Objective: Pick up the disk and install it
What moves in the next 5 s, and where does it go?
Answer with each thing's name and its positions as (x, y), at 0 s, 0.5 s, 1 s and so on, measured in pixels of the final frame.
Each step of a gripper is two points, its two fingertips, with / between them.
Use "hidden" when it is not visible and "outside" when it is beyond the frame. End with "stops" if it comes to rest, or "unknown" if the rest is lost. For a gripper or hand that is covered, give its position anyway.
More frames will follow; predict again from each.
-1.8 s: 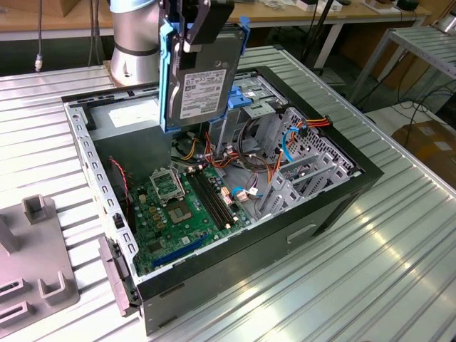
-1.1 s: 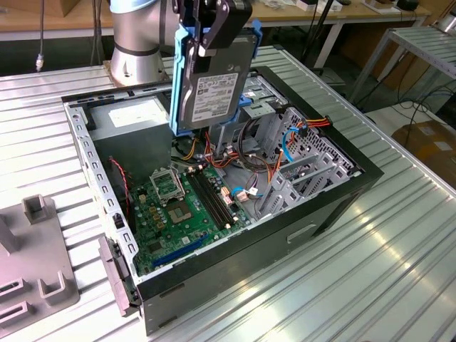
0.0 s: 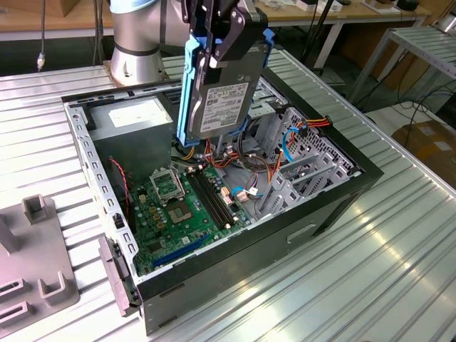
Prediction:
hard disk in blue caddy: (223, 90) (227, 95) (232, 99) (237, 103) (246, 106) (256, 109) (265, 112) (274, 114) (280, 117) (286, 119) (292, 121)
gripper: (203, 69)/(214, 82) (208, 73)/(218, 86) (212, 77)/(223, 91) (218, 83)/(229, 97) (224, 87)/(236, 101) (240, 88)/(252, 101) (252, 88)/(264, 102) (262, 94)/(275, 108) (268, 99)/(281, 113) (276, 101)/(289, 115) (283, 100)/(297, 114)

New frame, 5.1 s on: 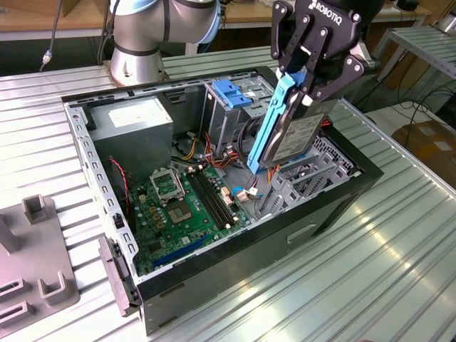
hard disk in blue caddy: (294, 121) (297, 121) (300, 120) (304, 120) (310, 121) (316, 123) (322, 125) (327, 127) (326, 128) (325, 130) (324, 132)
gripper: (284, 100)/(298, 114) (286, 100)/(299, 113) (286, 100)/(299, 113) (295, 98)/(308, 111) (303, 98)/(316, 111) (312, 103)/(326, 115) (319, 103)/(333, 116) (321, 105)/(334, 117) (321, 106)/(334, 118) (319, 110)/(332, 122) (318, 111)/(331, 124)

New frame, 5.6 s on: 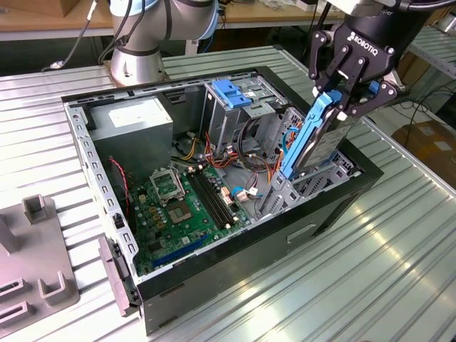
hard disk in blue caddy: (323, 135) (322, 136) (321, 138) (320, 140) (318, 142) (317, 145) (316, 147) (315, 149) (313, 151) (312, 153) (311, 155)
gripper: (317, 113)/(330, 125) (317, 114)/(329, 126) (315, 116)/(328, 128) (314, 119)/(326, 131) (313, 121)/(325, 133) (311, 124)/(323, 136) (310, 126)/(322, 138) (309, 128)/(321, 140) (308, 130)/(320, 142) (307, 132)/(318, 144) (306, 134)/(317, 146)

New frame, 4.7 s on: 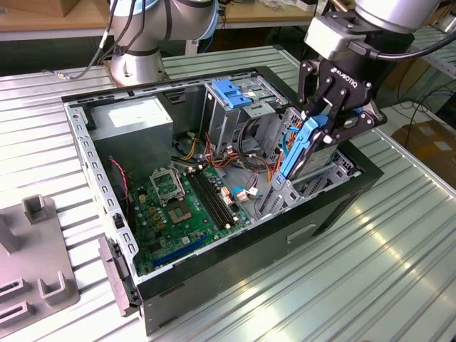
hard disk in blue caddy: (311, 154) (310, 156) (310, 158) (309, 160) (307, 162) (306, 164) (305, 166) (304, 168) (303, 169) stops
gripper: (306, 133)/(318, 145) (305, 135)/(317, 147) (304, 137)/(315, 149) (303, 140)/(314, 152) (301, 142)/(312, 154) (300, 145)/(311, 156) (299, 147)/(309, 159) (297, 150)/(307, 162) stops

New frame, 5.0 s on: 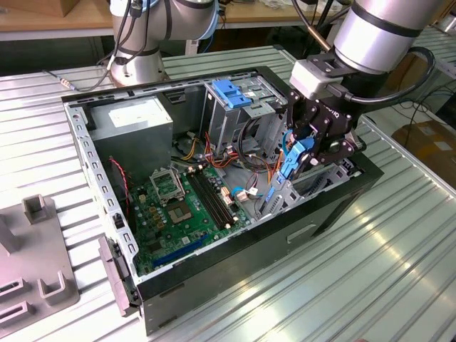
hard disk in blue caddy: (301, 172) (299, 177) (296, 182) (294, 187) stops
gripper: (295, 153)/(306, 165) (295, 153)/(306, 165) (294, 151)/(308, 166) (295, 152)/(307, 166) (299, 158)/(302, 161) (301, 159)/(301, 159) (301, 159)/(301, 159) (301, 159)/(301, 159) (302, 159)/(302, 159) (307, 157)/(307, 157) (310, 156)/(311, 156)

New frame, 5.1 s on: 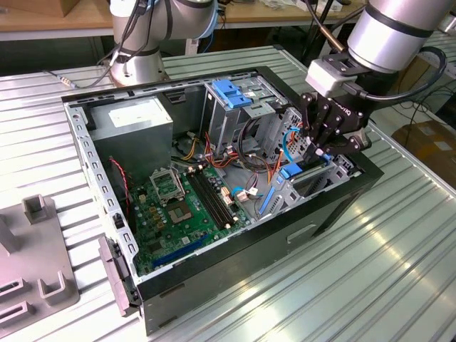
gripper: (311, 156)/(311, 156) (313, 155)/(313, 155) (316, 154)/(316, 154) (318, 151)/(318, 151) (323, 149)/(323, 149) (322, 143)/(322, 143) (319, 136)/(319, 136) (318, 133)/(319, 134) stops

